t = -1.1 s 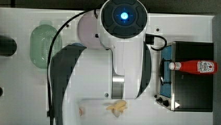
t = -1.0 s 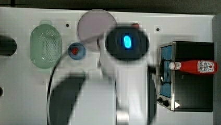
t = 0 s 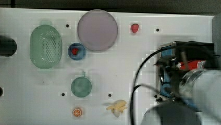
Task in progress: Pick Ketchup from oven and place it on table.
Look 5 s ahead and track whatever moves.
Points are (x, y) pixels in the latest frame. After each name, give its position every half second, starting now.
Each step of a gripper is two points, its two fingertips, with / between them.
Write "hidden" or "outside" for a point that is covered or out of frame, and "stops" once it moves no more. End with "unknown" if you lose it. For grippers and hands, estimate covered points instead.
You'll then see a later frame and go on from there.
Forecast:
red ketchup bottle: (194, 67) (194, 67) (194, 67) (194, 67) (192, 67) (195, 68) (200, 69) (175, 61) hidden hidden hidden
gripper: (169, 90)/(161, 66) (193, 92)/(191, 71) (215, 86)/(217, 66) (204, 78)/(206, 60) (197, 74)/(199, 59) (198, 76)/(199, 63) (213, 76)/(212, 60) (181, 65)/(177, 46) (121, 60)/(111, 47) (114, 74)/(107, 65) (123, 78)/(118, 69)

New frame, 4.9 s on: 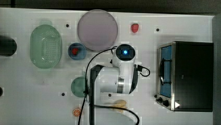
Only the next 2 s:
gripper: (122, 78)/(116, 69) (126, 77)/(119, 65) (119, 76)/(110, 63) (124, 50)/(110, 28) (132, 62)/(117, 37)

